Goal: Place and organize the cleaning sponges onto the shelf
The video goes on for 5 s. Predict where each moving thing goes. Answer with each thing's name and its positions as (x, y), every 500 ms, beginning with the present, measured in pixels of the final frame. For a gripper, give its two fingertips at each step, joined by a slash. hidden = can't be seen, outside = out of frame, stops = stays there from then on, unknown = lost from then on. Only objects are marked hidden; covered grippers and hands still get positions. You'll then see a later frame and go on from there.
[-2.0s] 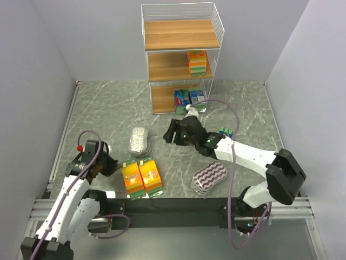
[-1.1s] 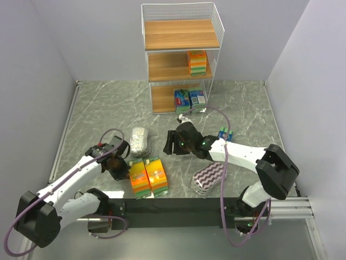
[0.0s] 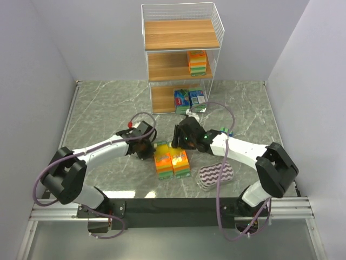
orange sponge pack: (180, 160) (173, 145) (167, 142) (162, 141) (162, 140) (162, 140) (160, 139) (162, 138) (173, 128) (177, 94) (173, 72)
orange sponge pack: (163, 161) (157, 147) (150, 146) (146, 146) stops
silver scouring sponge pack: (142, 140) (134, 142) (126, 143) (121, 144) stops
robot's left gripper: (153, 156)/(153, 155) (145, 142)/(145, 142) (133, 139)/(133, 139) (131, 142)/(131, 142) (130, 137)/(130, 137) (129, 136)/(129, 136) (128, 137)/(128, 137) (127, 137)/(127, 137) stops
robot's right gripper: (172, 145)/(183, 145) (162, 129)/(172, 129) (151, 129)/(160, 128) (162, 116)/(176, 117) (170, 139)/(182, 145) (162, 138)/(171, 147) (162, 141)/(166, 146) (162, 140)/(162, 140) (173, 130)/(173, 130) (183, 94)/(183, 94) (173, 80)/(173, 80)

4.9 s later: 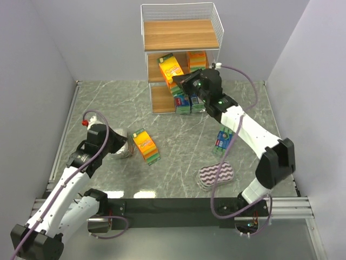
orange sponge pack: (172, 74) (176, 67) (180, 64) (184, 62) (186, 59) stops
robot's right gripper: (174, 77)/(174, 77) (175, 69)/(175, 69) (177, 64)/(177, 64) (183, 59)/(183, 59) (185, 57)/(185, 57) (184, 53)/(185, 59) (189, 73)/(192, 81) (160, 144)/(166, 148) (145, 147)/(151, 153) stops

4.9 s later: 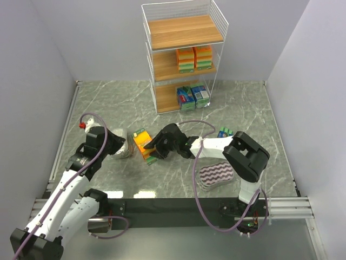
orange sponge pack: (146, 146) (147, 143) (155, 141) (169, 122) (175, 95) (173, 77) (168, 67) (168, 63) (169, 62) stops
robot's right gripper: (144, 148)/(150, 154) (150, 146)/(151, 148) (159, 144)/(159, 144) (175, 126)/(175, 126) (183, 99)/(183, 99) (175, 81)/(175, 81) (167, 69)/(167, 69) (165, 60)/(165, 60) (168, 60)/(168, 60) (169, 57)/(170, 60) (173, 65)/(175, 71)

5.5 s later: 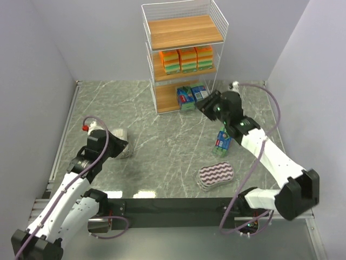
blue and green sponge pack: (223, 142) (223, 142) (221, 141) (201, 133) (171, 138) (166, 146) (166, 148) hidden hidden (165, 136) (160, 137)
robot's right gripper: (196, 103)/(201, 108) (222, 134)/(234, 141) (219, 136)/(229, 141) (213, 135)/(213, 135) (173, 129)/(173, 129) (176, 124)/(184, 127) (172, 140)/(182, 139) (163, 155)/(173, 147) (170, 148)/(172, 146) (169, 138)/(169, 138) (169, 139)/(169, 139)

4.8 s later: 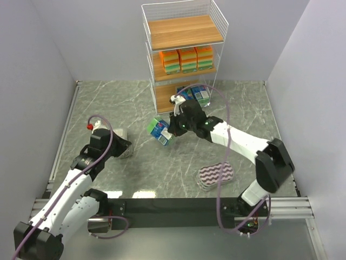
blue and green sponge pack: (161, 132) (162, 140) (164, 144) (164, 143) (163, 143) (165, 139) (170, 128) (170, 109) (169, 102) stops
robot's right gripper: (168, 131)/(168, 131) (168, 136)/(180, 135) (172, 135)/(186, 141) (166, 138)/(175, 148) (165, 145)/(171, 154) (165, 149)/(165, 149) (175, 136)/(175, 136) (172, 117)/(172, 117) (169, 110)/(169, 110) (170, 105)/(170, 105) (168, 103)/(169, 106)

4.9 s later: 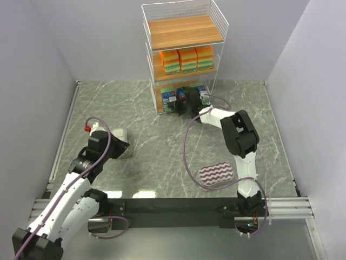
silver scouring sponge pack: (121, 144) (121, 144) (121, 144) (121, 144) (121, 144) (142, 143) (162, 137) (165, 135) stops
robot's left gripper: (128, 144)/(128, 144) (127, 144)/(128, 144) (127, 145)/(127, 145) (120, 132)/(120, 132) (98, 139)/(98, 139) (124, 140)/(124, 140) (158, 143)/(158, 143) (140, 129)/(150, 124) (142, 125)/(148, 122) (152, 125)/(156, 124) (153, 127)/(156, 126)
robot's right gripper: (168, 104)/(169, 106) (169, 102)/(170, 107) (176, 107)/(179, 111) (168, 143)/(182, 143) (165, 147)/(179, 146) (172, 147)/(186, 147) (179, 143)/(195, 144) (172, 136)/(188, 139) (172, 140)/(184, 147) (173, 136)/(184, 143) (178, 136)/(180, 138)

